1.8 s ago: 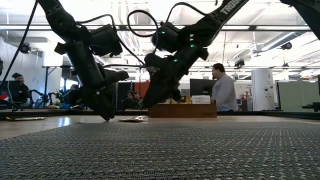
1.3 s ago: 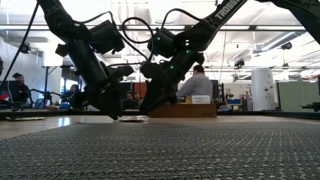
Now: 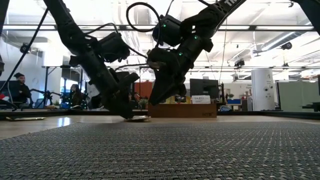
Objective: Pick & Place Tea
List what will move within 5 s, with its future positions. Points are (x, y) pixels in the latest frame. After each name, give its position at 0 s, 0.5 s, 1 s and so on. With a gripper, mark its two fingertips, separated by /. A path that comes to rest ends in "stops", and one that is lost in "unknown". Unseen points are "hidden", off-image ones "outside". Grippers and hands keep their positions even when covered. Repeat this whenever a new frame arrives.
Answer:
yellow-green tea packet: (138, 118) (139, 119) (142, 118) (142, 118) (142, 118) (144, 118) (146, 118) (147, 117) (146, 115) (154, 100) (178, 78)
robot's left gripper: (129, 119)/(132, 117) (135, 107)/(137, 105) (132, 121)/(135, 119) (129, 124)/(133, 122) (123, 126)/(127, 124) (128, 122)/(132, 120) (128, 122)/(133, 119) (132, 119)/(136, 116) (134, 118)/(138, 114) (139, 104)/(143, 101) (144, 56)/(146, 52)
robot's right gripper: (150, 102)/(152, 104) (154, 105)/(156, 107) (157, 107)/(159, 110) (163, 113)/(170, 120) (150, 107)/(160, 119) (148, 107)/(156, 116) (154, 114)/(160, 120) (154, 114)/(159, 119) (155, 114)/(155, 114) (162, 96)/(162, 96) (183, 73)/(183, 73)

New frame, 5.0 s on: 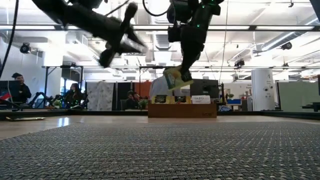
yellow-green tea packet: (178, 78) (165, 63) (167, 63) (166, 70) (163, 79) (160, 88) (163, 93) (165, 100) (164, 103) stops
robot's left gripper: (144, 56)/(146, 52) (158, 53)/(160, 48) (160, 57)/(162, 53) (157, 65)/(159, 61) (144, 59)/(147, 55) (130, 61)/(133, 57) (122, 67)/(126, 64) (122, 67)/(126, 64) (122, 67)/(126, 63) (112, 68)/(115, 64) (90, 73)/(94, 71)
robot's right gripper: (183, 73)/(183, 73) (170, 58)/(170, 58) (169, 56)/(169, 56) (162, 51)/(162, 51) (168, 71)/(168, 71) (158, 83)/(158, 83) (160, 87)/(160, 87) (161, 94)/(161, 94) (160, 94)/(160, 94) (152, 77)/(153, 77) (161, 84)/(161, 85)

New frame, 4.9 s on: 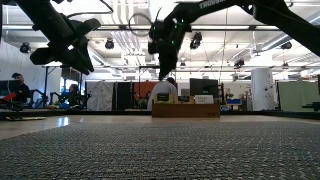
yellow-green tea packet: (26, 118) (26, 118) (26, 118) (26, 118) (27, 118) (44, 118) (84, 119) (91, 120) (98, 120) (109, 120) (109, 120)
robot's left gripper: (89, 74)/(93, 71) (90, 73)/(94, 71) (70, 83)/(74, 82) (39, 97)/(42, 98) (37, 113)/(38, 114) (46, 119)/(47, 120) (110, 96)/(110, 95) (77, 108)/(78, 108) (78, 122)/(79, 122) (113, 117)/(114, 117) (113, 96)/(114, 96)
robot's right gripper: (159, 78)/(159, 79) (161, 97)/(161, 97) (152, 78)/(152, 78) (149, 70)/(149, 70) (149, 70)/(150, 70) (149, 70)/(149, 70) (150, 70)/(150, 71) (149, 68)/(149, 68) (147, 65)/(147, 66) (156, 68)/(156, 69) (161, 71)/(161, 72)

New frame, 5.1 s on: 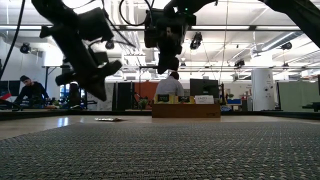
yellow-green tea packet: (110, 120) (110, 120) (112, 120) (117, 120) (129, 121) (128, 121) (129, 121) (131, 120) (135, 113) (149, 82) (160, 83)
robot's left gripper: (107, 99)/(107, 98) (101, 119)/(102, 118) (103, 120)/(104, 119) (111, 115)/(111, 115) (129, 121)/(130, 120) (121, 125)/(122, 125) (127, 120)/(127, 120) (132, 121)/(133, 121) (134, 115)/(134, 114) (136, 57)/(136, 56) (134, 53)/(134, 53)
robot's right gripper: (160, 71)/(160, 72) (149, 91)/(151, 94) (137, 101)/(143, 107) (137, 111)/(144, 118) (136, 117)/(143, 124) (147, 121)/(154, 127) (144, 122)/(152, 128) (140, 119)/(145, 124) (142, 119)/(142, 119) (161, 78)/(161, 78) (166, 81)/(166, 81)

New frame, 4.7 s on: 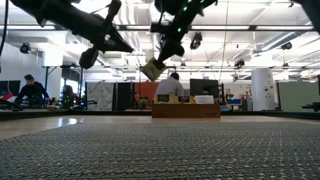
yellow-green tea packet: (154, 69) (162, 89) (167, 98) (168, 102) stops
robot's left gripper: (133, 50)/(133, 50) (134, 56)/(134, 55) (134, 56)/(134, 55) (134, 56)/(134, 55) (134, 55)/(135, 55) (135, 55)/(135, 55) (134, 49)/(134, 48) (131, 40)/(131, 39) (132, 44)/(132, 44) (125, 58)/(126, 57) (125, 58)/(125, 57)
robot's right gripper: (157, 64)/(157, 64) (164, 83)/(164, 83) (169, 90)/(169, 90) (168, 96)/(168, 96) (166, 97)/(165, 96) (159, 93)/(158, 91) (152, 65)/(152, 65) (182, 51)/(182, 52) (217, 36)/(217, 37) (242, 66)/(243, 67) (243, 73)/(244, 74)

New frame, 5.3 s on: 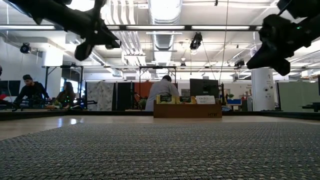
robot's left gripper: (122, 46)/(122, 46) (103, 38)/(103, 37) (93, 59)/(93, 59) (89, 68)/(89, 68) (88, 51)/(88, 50) (88, 51)/(88, 50) (88, 51)/(88, 51) (85, 48)/(85, 48) (83, 49)/(82, 48) (80, 50)/(79, 50) (77, 48)/(77, 47)
robot's right gripper: (246, 67)/(247, 68) (263, 81)/(263, 83) (267, 70)/(267, 72) (271, 60)/(270, 62) (272, 60)/(271, 62) (258, 33)/(257, 36) (255, 36)/(254, 38) stops

